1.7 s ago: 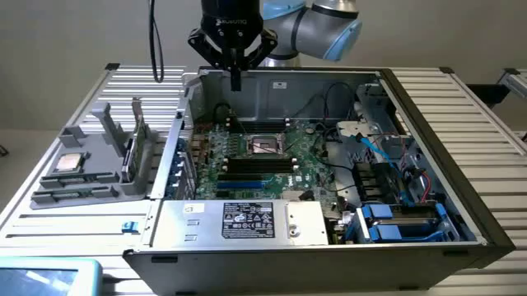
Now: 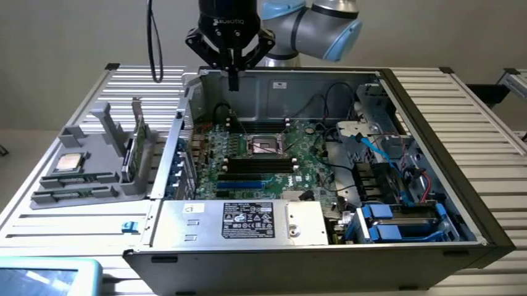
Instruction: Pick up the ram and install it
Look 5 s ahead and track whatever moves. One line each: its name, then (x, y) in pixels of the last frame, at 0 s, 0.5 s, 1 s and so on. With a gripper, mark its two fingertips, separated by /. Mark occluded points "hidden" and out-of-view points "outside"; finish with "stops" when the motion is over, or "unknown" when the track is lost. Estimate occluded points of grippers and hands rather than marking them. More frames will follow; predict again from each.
gripper: (235, 87)/(235, 87) (221, 87)/(221, 87) (210, 87)/(204, 87) (200, 86)/(185, 86) (187, 86)/(171, 85) (173, 85)/(157, 85) (159, 85)/(143, 84) (145, 85)/(129, 84) (131, 85)/(115, 84) (117, 85)/(101, 84) (103, 85)/(87, 84)

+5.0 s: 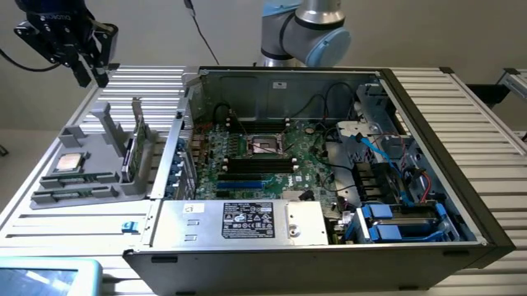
gripper: (103, 85)/(87, 84) (89, 85)/(73, 84) (74, 85)/(58, 85) (60, 85)/(44, 85) (55, 86)/(39, 85) (55, 85)/(38, 85) (54, 86)/(37, 86) (53, 86)/(35, 88) stops

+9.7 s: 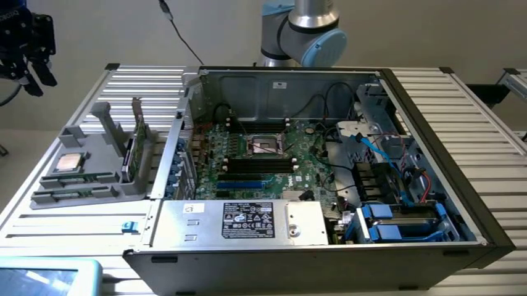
gripper: (48, 86)/(36, 95) (48, 86)/(37, 95) (48, 87)/(37, 95) (48, 87)/(37, 95) (48, 87)/(37, 95) (47, 89)/(37, 98) (44, 96)/(34, 105) (43, 102)/(33, 112) (42, 108)/(33, 118) (42, 113)/(33, 124) (41, 118)/(33, 129)

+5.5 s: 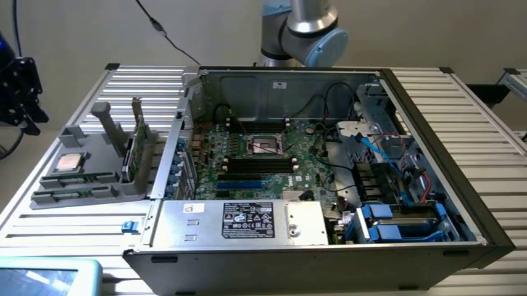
gripper: (41, 123)/(34, 134) (40, 128)/(34, 139) (41, 133)/(35, 144) (42, 138)/(37, 149) (42, 144)/(38, 156) (42, 152)/(38, 163) (43, 158)/(39, 170) (44, 164)/(40, 176) (47, 168)/(42, 180) (50, 173)/(45, 185) (53, 177)/(48, 189)

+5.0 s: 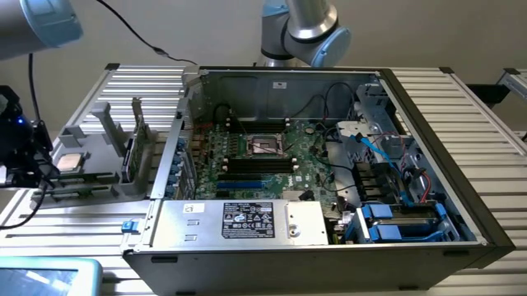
gripper: (53, 177)/(48, 189) (57, 180)/(53, 192) (62, 183)/(58, 195) (68, 186)/(64, 198) (72, 186)/(69, 198) (74, 185)/(70, 196) (74, 185)/(71, 197) (74, 187)/(72, 195) (75, 188)/(73, 195) (73, 187)/(71, 195) (71, 190)/(69, 197)

